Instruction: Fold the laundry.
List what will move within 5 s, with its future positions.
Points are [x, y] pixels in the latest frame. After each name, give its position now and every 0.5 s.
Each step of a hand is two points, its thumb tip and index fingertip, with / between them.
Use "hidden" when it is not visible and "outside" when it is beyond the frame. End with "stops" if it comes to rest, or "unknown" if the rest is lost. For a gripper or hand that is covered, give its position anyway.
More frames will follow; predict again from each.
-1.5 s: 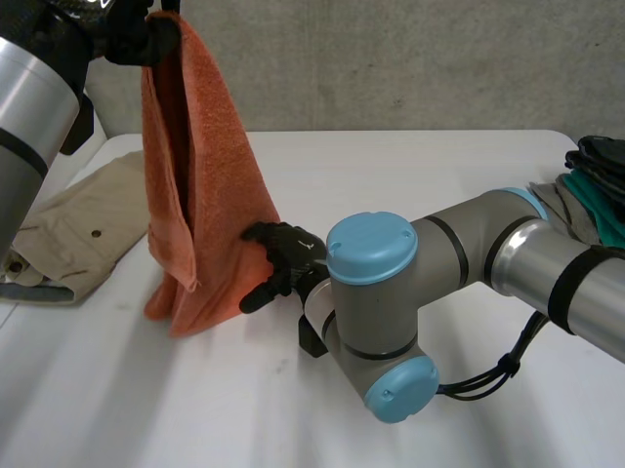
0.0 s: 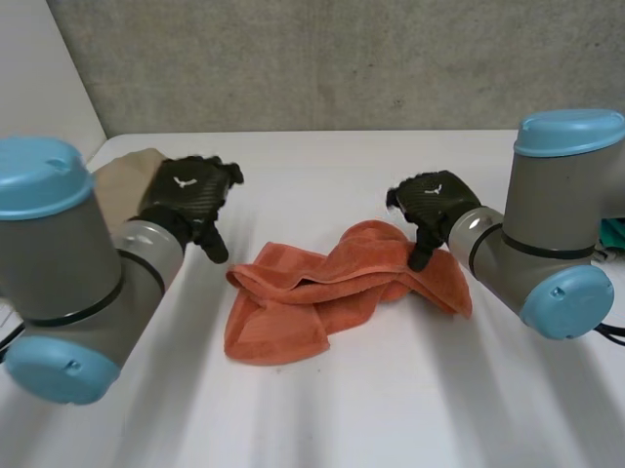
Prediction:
orange towel: [344, 291] [345, 290] [355, 276] [365, 232] [359, 175] [340, 126] [360, 254] [360, 256] [349, 201] [337, 146] [333, 135]
left robot hand: [221, 257]/[240, 179] [233, 360]/[264, 272] [250, 342]/[282, 280] [219, 247]/[237, 204] [165, 142]/[169, 109] [173, 163]/[182, 127] [189, 230]/[200, 191] [191, 237]/[202, 197] [164, 188]/[171, 150] [136, 139]/[140, 104] [125, 146]/[129, 112]
right robot hand: [416, 265]/[390, 204] [444, 301]/[412, 227] [463, 290]/[440, 236] [484, 215]/[469, 180] [512, 142]/[494, 103] [481, 154]/[466, 114] [487, 277]/[468, 230] [498, 270]/[492, 244] [512, 209]/[506, 182] [526, 148]/[521, 121] [532, 142]/[525, 116]

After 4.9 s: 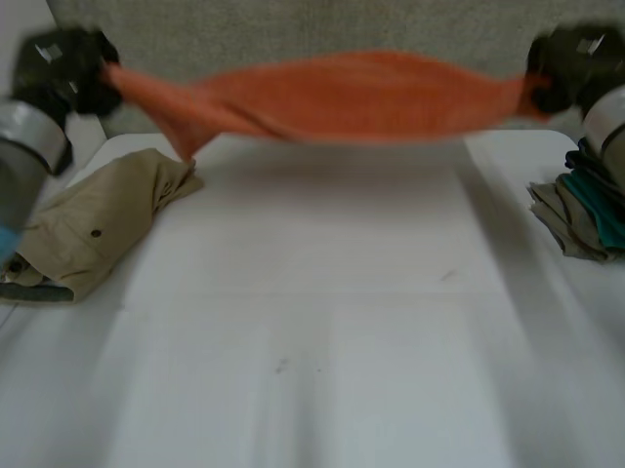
orange towel: [328, 101] [345, 234] [345, 236] [345, 235] [349, 269] [344, 226] [327, 115] [337, 202] [343, 239] [341, 237] [337, 235]
left robot hand: [114, 100]/[115, 66] [155, 289]/[169, 252] [149, 311]/[163, 265] [140, 295]/[151, 267] [124, 312]/[136, 294] [78, 213]/[93, 199] [74, 79]/[83, 67] [129, 200]/[133, 183] [136, 230]/[138, 214] [133, 225]/[134, 209] [130, 223]/[131, 208]
right robot hand: [537, 99]/[532, 72] [515, 272]/[503, 249] [514, 276]/[504, 252] [518, 275]/[507, 252] [547, 302]/[528, 281] [594, 220]/[573, 200] [562, 106]/[552, 81] [530, 231]/[514, 187] [536, 316]/[511, 270] [529, 332]/[503, 283] [517, 304]/[499, 271]

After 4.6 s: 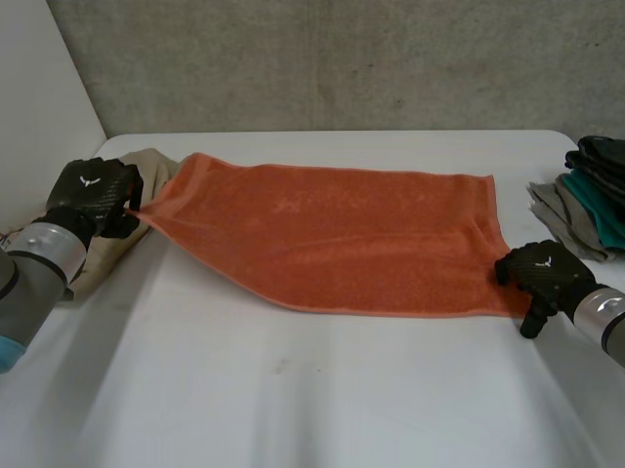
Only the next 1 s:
orange towel: [341, 237] [336, 235] [344, 258]
left robot hand: [133, 223]/[134, 208] [129, 223]/[130, 209] [112, 294]/[118, 278]
right robot hand: [527, 332]/[501, 281] [515, 296]/[499, 268] [567, 296]/[545, 272]

